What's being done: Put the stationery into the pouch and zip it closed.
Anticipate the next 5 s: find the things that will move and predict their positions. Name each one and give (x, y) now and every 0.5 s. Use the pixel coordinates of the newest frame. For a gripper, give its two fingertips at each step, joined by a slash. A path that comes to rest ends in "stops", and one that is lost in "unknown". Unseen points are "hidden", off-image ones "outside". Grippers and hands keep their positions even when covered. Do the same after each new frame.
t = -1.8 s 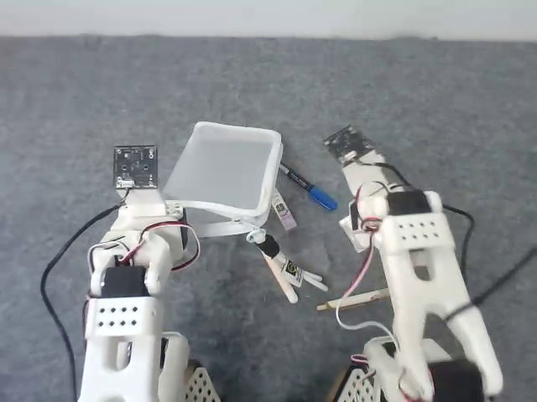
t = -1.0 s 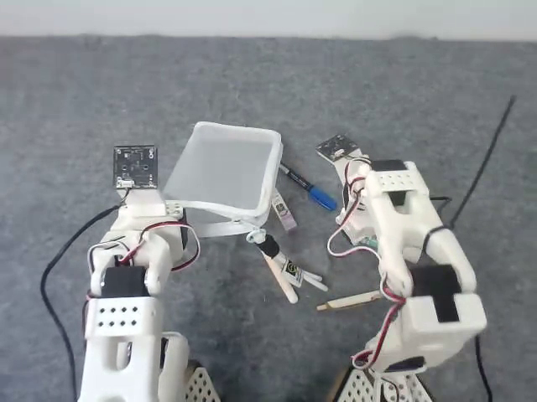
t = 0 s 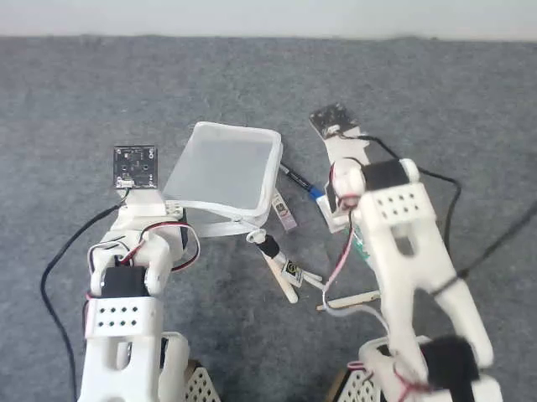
translucent zipper pouch: (223, 178) (223, 178) (223, 178) (209, 176) (200, 169) (200, 156) (204, 149) (204, 151) (203, 149) (203, 147) (185, 144)
green and white glue stick: (356, 236) hidden (305, 151) (308, 153) (291, 155) (243, 155) (208, 139) (205, 147) (203, 153) (199, 151) (177, 150)
left gripper: (163, 207)/(169, 207) (163, 207)/(169, 207) (162, 206)/(169, 206) (148, 194)/(154, 194) (137, 170)/(144, 170) (142, 143)/(149, 143) (147, 138)/(154, 138) (145, 138)/(152, 138) (143, 137)/(150, 137) (143, 137)/(150, 137) (124, 137)/(131, 137)
right gripper: (337, 209)/(356, 202) (312, 174)/(331, 168) (294, 131)/(314, 131) (297, 116)/(318, 118) (284, 130)/(306, 123) (227, 156)/(250, 134) (184, 133)/(207, 117) (179, 141)/(201, 127) (200, 147)/(227, 125) (228, 141)/(258, 118) (248, 137)/(279, 121)

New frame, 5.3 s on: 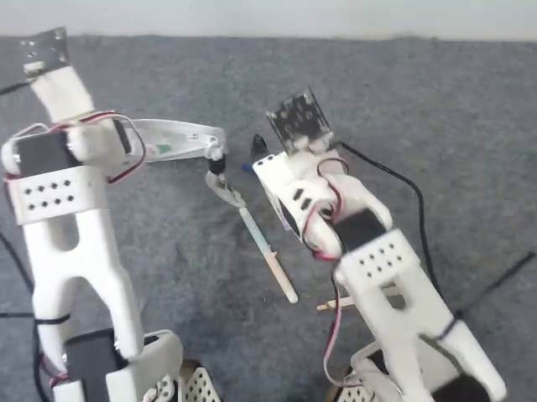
translucent zipper pouch: (165, 141) (154, 140) (154, 141) (154, 141) (154, 141) (154, 141) (156, 141) (162, 141) (169, 141) (185, 148) (189, 150)
green and white glue stick: (156, 150) (146, 148) (146, 149) (146, 149) (145, 149) (145, 149) (149, 149) (153, 149) (159, 148) (169, 148) (171, 148)
lilac rectangular eraser: (283, 209) (283, 209) (283, 209) (279, 208) (276, 206) (273, 202) (271, 167) (270, 142) (248, 147) (233, 162) (208, 157)
left gripper: (106, 137)/(112, 136) (94, 139)/(101, 137) (94, 140)/(101, 138) (94, 140)/(101, 139) (94, 141)/(101, 139) (94, 142)/(101, 140) (99, 141)/(106, 139) (105, 140)/(111, 138) (114, 139)/(121, 138) (129, 144)/(135, 144) (132, 146)/(138, 145)
right gripper: (257, 135)/(290, 122) (262, 183)/(295, 168) (262, 201)/(289, 186) (261, 200)/(285, 187) (261, 198)/(280, 188) (261, 192)/(276, 184) (258, 161)/(273, 152) (255, 135)/(273, 124) (233, 145)/(253, 131) (219, 160)/(238, 144) (193, 157)/(213, 141)

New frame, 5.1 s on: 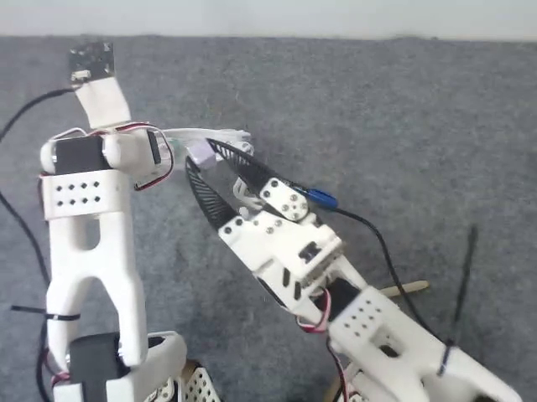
translucent zipper pouch: (189, 150) (191, 153) (191, 155) (191, 155) (187, 155) (185, 155) (170, 157) stops
green and white glue stick: (171, 148) hidden hidden hidden (171, 153) (169, 153) (159, 154) stops
lilac rectangular eraser: (202, 155) (185, 151) (191, 152) (194, 157) (192, 158) (190, 158) hidden hidden hidden hidden hidden
black marker with blue cap: (291, 186) (291, 186) (291, 186) (291, 186) (291, 186) (291, 186) (291, 186) hidden hidden (290, 195) (291, 198)
left gripper: (132, 146)/(138, 145) (133, 149)/(140, 148) (134, 150)/(141, 149) (133, 150)/(140, 149) (129, 150)/(136, 149) (127, 150)/(133, 149) (113, 152)/(120, 150) stops
right gripper: (187, 156)/(207, 139) (167, 150)/(186, 137) (176, 150)/(193, 133) (184, 151)/(209, 125) (206, 148)/(232, 125) (268, 126)/(297, 113) (268, 165)/(300, 152) (267, 186)/(293, 170) (269, 183)/(290, 170) (272, 179)/(288, 171) (274, 181)/(286, 174)

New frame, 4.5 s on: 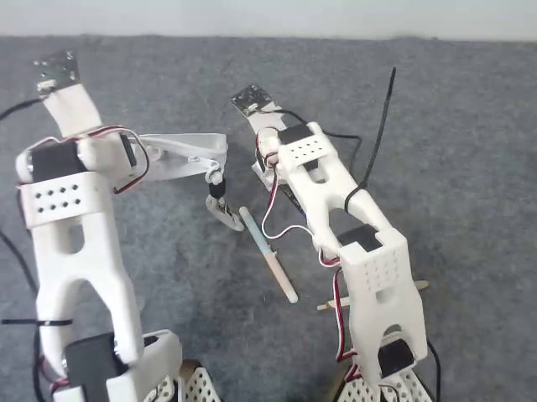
translucent zipper pouch: (169, 157) (169, 157) (169, 156) (169, 156) (169, 156) (169, 156) (169, 156) (169, 156) (169, 156) (174, 156) (181, 156)
black marker with blue cap: (290, 195) (291, 198) (291, 201) (289, 207) (289, 217) (282, 217) (272, 216) (255, 218) (245, 214) (237, 208) (243, 200)
left gripper: (112, 152)/(118, 150) (112, 152)/(118, 150) (112, 151)/(118, 150) (112, 151)/(118, 149) (112, 151)/(118, 149) (112, 151)/(119, 149) (112, 151)/(119, 149) (112, 151)/(119, 149) (112, 151)/(119, 149) (117, 150)/(124, 148) (124, 150)/(131, 149)
right gripper: (272, 179)/(288, 171) (274, 181)/(286, 174) (274, 182)/(285, 176) (271, 186)/(281, 179) (264, 190)/(274, 183) (253, 188)/(263, 181) (239, 188)/(250, 180) (221, 197)/(234, 187) (220, 201)/(234, 189) (225, 207)/(242, 195) (232, 203)/(248, 188)

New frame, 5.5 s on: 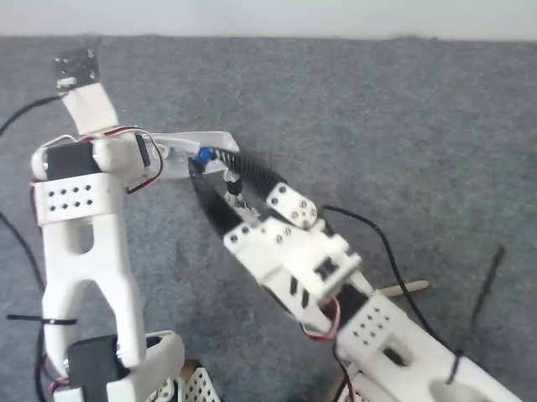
translucent zipper pouch: (181, 156) (181, 156) (180, 157) (180, 159) (179, 160) (176, 158) (167, 156) (153, 155) (146, 156) stops
green and white glue stick: (164, 153) (164, 152) (164, 153) (164, 154) (164, 154) (162, 153) (154, 153) (139, 152) (131, 153) stops
black marker with blue cap: (201, 159) (195, 151) (190, 157) (186, 163) (181, 169) (181, 166) (172, 162) (157, 160) (150, 160) stops
pastel blue and pink pen: hidden hidden hidden hidden hidden hidden (268, 255) (268, 255) (268, 255) (277, 251) (282, 257)
left gripper: (124, 150)/(131, 149) (123, 149)/(130, 148) (124, 150)/(130, 149) (124, 151)/(131, 150) (124, 152)/(131, 151) (121, 152)/(127, 150) (110, 152)/(117, 150) (96, 153)/(103, 151) (89, 155)/(96, 152) stops
right gripper: (190, 159)/(209, 148) (185, 148)/(202, 139) (182, 164)/(200, 148) (180, 181)/(198, 157) (178, 197)/(196, 167) (201, 193)/(222, 166) (226, 198)/(249, 175) (238, 214)/(264, 193) (244, 226)/(269, 208) (254, 223)/(267, 214) (258, 225)/(269, 219)

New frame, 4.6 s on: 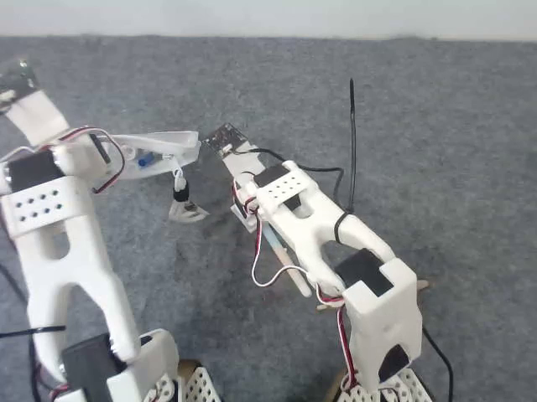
translucent zipper pouch: (145, 156) (148, 155) (149, 155) (152, 154) (157, 153) (172, 150) (180, 148) (189, 147) (191, 147) (198, 147) (198, 147)
green and white glue stick: (130, 153) (133, 153) (133, 152) (136, 152) (139, 151) (151, 149) hidden hidden hidden hidden hidden
black marker with blue cap: (149, 160) (150, 159) (150, 159) (153, 159) (157, 158) (171, 156) (178, 154) (187, 153) (190, 154) (196, 154) (196, 154)
pastel blue and pink pen: (279, 250) (282, 259) (273, 260) (260, 255) (247, 248) (236, 235) (224, 227) (219, 212) (230, 190) (240, 176) (223, 157)
left gripper: (88, 155)/(95, 152) (91, 154)/(98, 151) (91, 153)/(98, 151) (96, 153)/(103, 151) (101, 153)/(108, 151) (118, 151)/(124, 150) (127, 151)/(133, 150) (136, 150)/(143, 149) (138, 151)/(145, 150) (145, 151)/(152, 150) (145, 151)/(152, 150)
right gripper: (256, 222)/(267, 215) (259, 225)/(269, 219) (245, 225)/(255, 218) (230, 217)/(242, 209) (214, 207)/(231, 197) (208, 193)/(224, 186) (201, 193)/(217, 183) (208, 187)/(227, 177) (232, 178)/(252, 165) (249, 170)/(268, 158) (216, 150)/(231, 138)

